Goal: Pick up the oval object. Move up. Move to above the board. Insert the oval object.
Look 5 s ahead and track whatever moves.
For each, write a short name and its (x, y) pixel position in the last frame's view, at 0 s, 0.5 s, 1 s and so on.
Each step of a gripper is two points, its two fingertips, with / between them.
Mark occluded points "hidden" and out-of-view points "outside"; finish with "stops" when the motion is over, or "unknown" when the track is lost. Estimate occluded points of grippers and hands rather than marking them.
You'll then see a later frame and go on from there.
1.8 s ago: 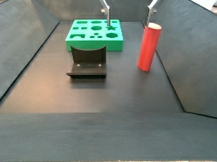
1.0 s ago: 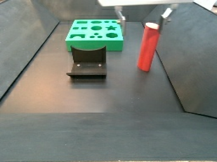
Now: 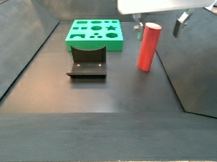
red oval peg: (150, 47) (150, 47) (150, 47) (150, 47) (150, 46) (151, 47) (153, 43) (156, 34) (160, 21) (165, 6) (155, 1)
gripper: (142, 39)/(173, 36) (144, 35)/(174, 32) (142, 34)/(170, 31) (139, 39)/(165, 35) (145, 42)/(156, 40) (147, 43)/(158, 41) (147, 40)/(158, 39) (150, 27)/(162, 25) (153, 14)/(166, 12) outside outside

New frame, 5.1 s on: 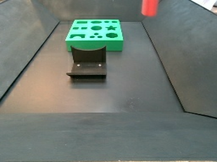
red oval peg: (152, 0) (137, 0) hidden hidden hidden hidden (117, 0) (118, 0) (118, 0) (117, 0) (115, 0)

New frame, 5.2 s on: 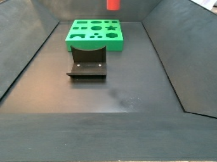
red oval peg: (114, 0) (114, 0) (113, 0) (108, 0) (103, 0) (99, 0) (97, 0) (94, 0) (94, 0) (95, 2) (96, 4)
gripper: outside outside outside outside outside outside outside outside outside outside outside/(95, 2)

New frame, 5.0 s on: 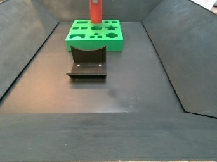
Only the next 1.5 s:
gripper: outside/(95, 2) (98, 1)/(98, 3) (98, 5)/(98, 7) (97, 6)/(97, 8)

